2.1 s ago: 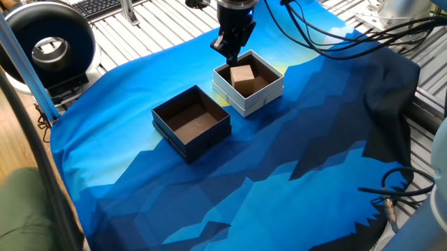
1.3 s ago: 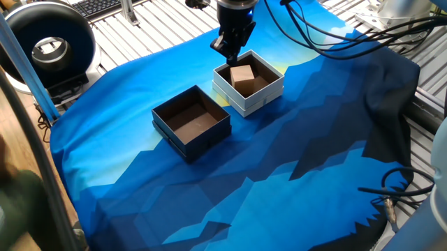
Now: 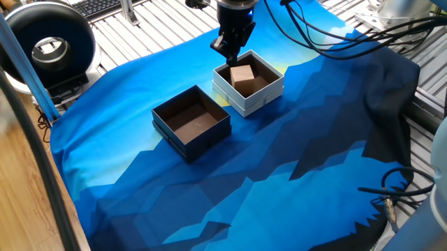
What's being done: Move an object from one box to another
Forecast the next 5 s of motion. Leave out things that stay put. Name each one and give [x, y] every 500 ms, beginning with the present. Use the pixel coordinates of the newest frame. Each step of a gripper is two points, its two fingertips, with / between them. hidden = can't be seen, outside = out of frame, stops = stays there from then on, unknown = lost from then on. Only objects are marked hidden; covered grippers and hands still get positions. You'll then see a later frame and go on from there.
gripper: [227, 65]/[227, 65] [227, 65]/[228, 65] [228, 66]/[228, 66] [229, 66]/[229, 66] [230, 65]/[231, 65] [232, 67]/[232, 67] [237, 68]/[239, 67] [234, 67]/[244, 56] [241, 76]/[251, 56] [243, 81]/[250, 61] [243, 83]/[248, 62]

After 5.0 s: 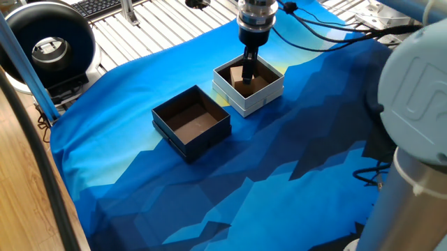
wooden cube: [242, 79] [242, 79] [242, 79] [242, 80] [243, 80] [246, 76] [247, 70] [237, 69] [215, 85] [197, 102] [192, 113]
gripper: [243, 83]/[248, 62] [241, 84]/[244, 63] [240, 86]/[241, 65] [238, 88]/[239, 68] [239, 84]/[239, 83] [242, 81]/[242, 80] [244, 71]/[244, 71] [232, 69]/[232, 69] [208, 86]/[208, 86] [190, 103]/[190, 103] [183, 114]/[191, 110]

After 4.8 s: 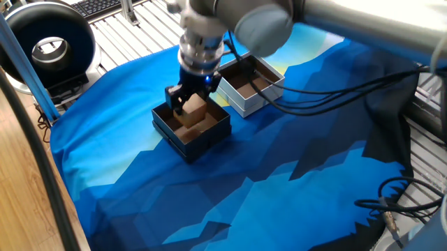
wooden cube: [190, 111] [196, 117] stops
gripper: [186, 110]/[187, 109] [181, 120]/[200, 109] [182, 125]/[206, 108] [183, 121]/[202, 108] [193, 104]/[207, 95] [219, 77]/[219, 77] [231, 66]/[231, 66] [226, 68]/[226, 68] [227, 68]/[227, 67] [237, 58]/[237, 58] [234, 51]/[235, 50]

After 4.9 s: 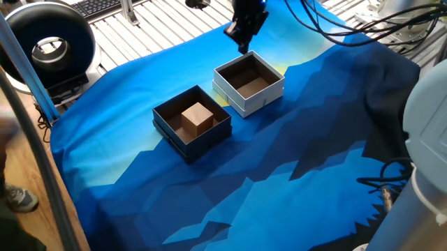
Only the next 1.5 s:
orange and white emergency stop button box: [3, 127] [69, 141] [83, 143] [83, 142]
gripper: [239, 53]/[239, 52] [226, 44]/[227, 44] [247, 16]/[248, 16] outside

